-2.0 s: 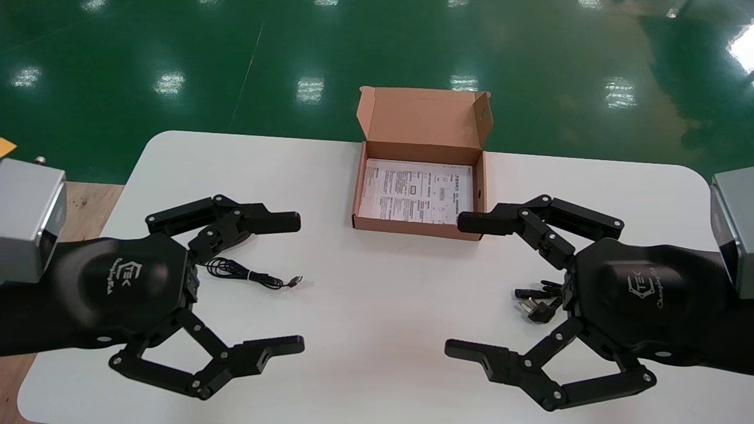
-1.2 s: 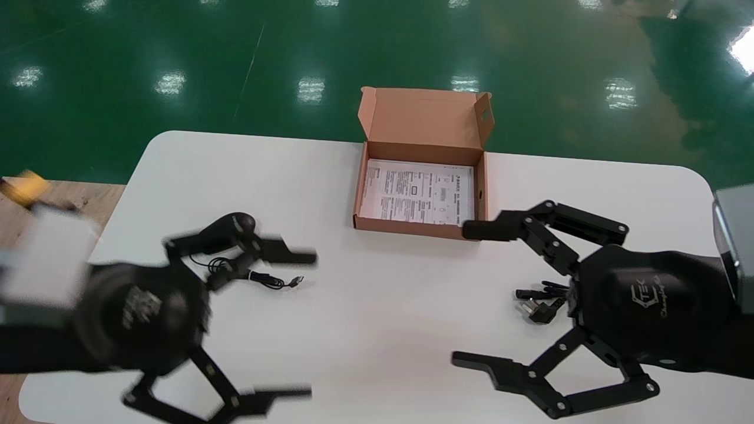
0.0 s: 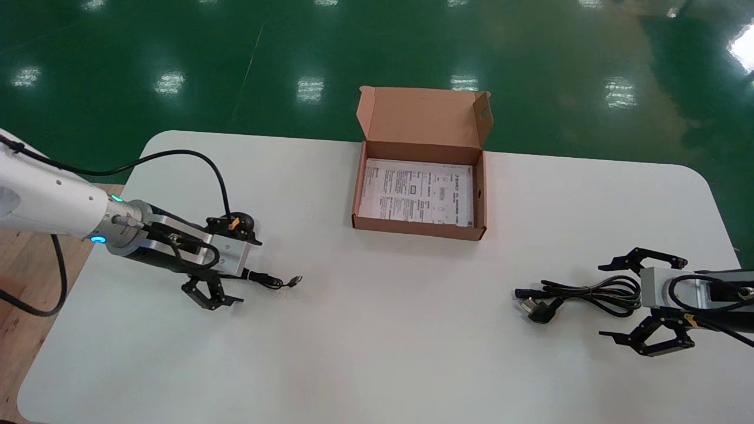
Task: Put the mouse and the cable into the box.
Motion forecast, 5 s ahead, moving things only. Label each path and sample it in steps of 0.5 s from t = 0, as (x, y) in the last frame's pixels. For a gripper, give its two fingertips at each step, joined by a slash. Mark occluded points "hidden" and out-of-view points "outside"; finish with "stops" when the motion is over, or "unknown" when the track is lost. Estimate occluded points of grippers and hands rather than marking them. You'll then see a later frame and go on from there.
black wired mouse: (227, 232) (227, 232) (227, 232) (227, 232) (229, 225) (231, 166) (207, 32) (211, 23) (244, 42) (426, 147) (439, 187)
black power cable: (580, 298) (580, 298) (580, 298) (579, 297) (574, 276) (538, 192) (434, 161) (418, 204) stops
robot's left gripper: (239, 295)/(257, 252) (237, 287)/(254, 245) (240, 285)/(255, 248) (247, 278)/(255, 257) (254, 252)/(256, 245) (234, 109)/(235, 103) outside outside outside (419, 79)/(420, 72) (425, 156)/(424, 150)
robot's right gripper: (609, 318)/(608, 268) (604, 310)/(604, 261) (601, 306)/(602, 264) (597, 297)/(597, 272) (594, 276)/(594, 268) (540, 170)/(540, 165) (443, 165)/(443, 161) (430, 190)/(430, 185) (468, 148)/(469, 136) (607, 120)/(616, 86) (677, 164)/(694, 114)

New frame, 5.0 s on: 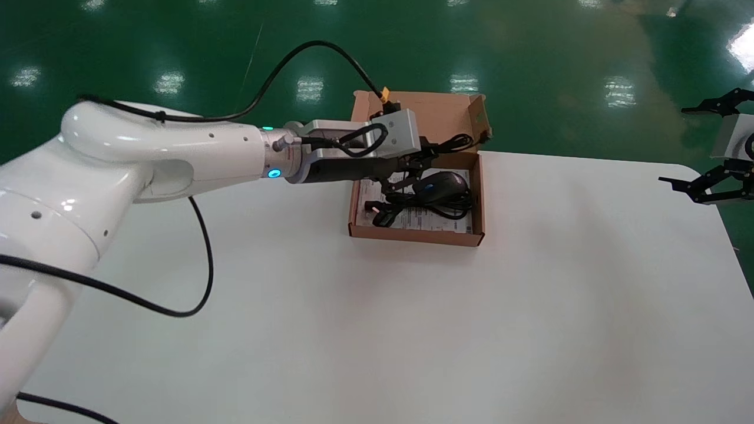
robot's left gripper: (425, 156)/(424, 150) (408, 202)/(408, 197) (404, 211)/(405, 202) (409, 230)/(409, 203) (409, 249)/(400, 204) (385, 259)/(370, 201) (334, 292)/(323, 215) (285, 351)/(285, 248) (287, 348)/(286, 246) stops
robot's right gripper: (677, 164)/(694, 114) (712, 177)/(732, 121) (717, 180)/(737, 124) (686, 170)/(709, 114) (614, 160)/(642, 106) (548, 177)/(575, 120) (491, 239)/(510, 169) (463, 342)/(468, 241) (464, 336)/(470, 237) (464, 329)/(472, 233) (464, 327)/(472, 231)

